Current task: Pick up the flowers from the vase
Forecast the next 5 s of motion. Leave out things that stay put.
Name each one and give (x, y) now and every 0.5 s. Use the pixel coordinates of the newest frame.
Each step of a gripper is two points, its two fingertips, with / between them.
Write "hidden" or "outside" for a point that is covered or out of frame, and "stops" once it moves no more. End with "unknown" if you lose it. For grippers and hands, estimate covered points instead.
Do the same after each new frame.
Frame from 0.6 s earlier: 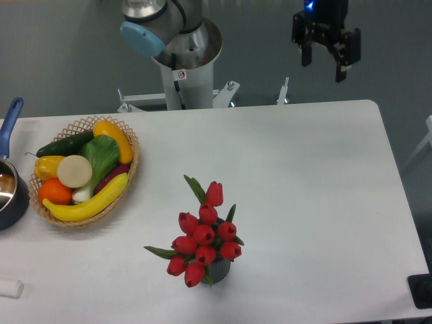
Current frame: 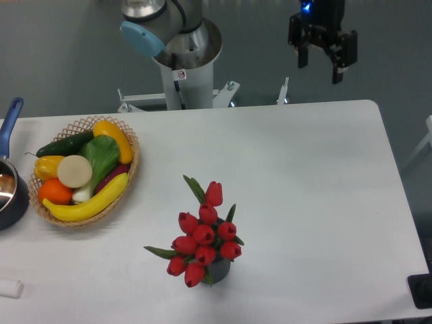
gripper: (334, 81)/(303, 67) (325, 92)/(288, 81) (294, 122)/(255, 109) (275, 161)/(235, 144) (251, 202)/(215, 178) (240, 222)/(204, 196) (231, 241)/(197, 213) (228, 250)/(194, 221) (222, 249)/(199, 230) (221, 248)/(203, 233) (218, 242)/(199, 227)

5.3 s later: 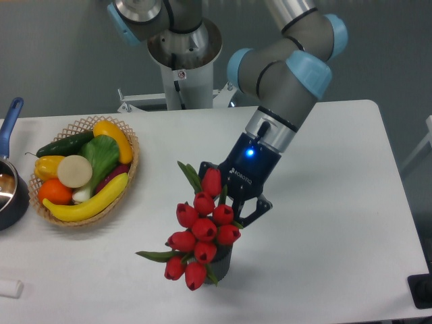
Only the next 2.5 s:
red tulip bouquet: (201, 231) (198, 215) (202, 203) (212, 191) (238, 174) (304, 160)
gripper: (219, 239)/(199, 224) (214, 224)/(191, 208) (222, 213)/(196, 197) (231, 208)/(203, 192) (247, 191)/(217, 177) (304, 177)/(272, 166)

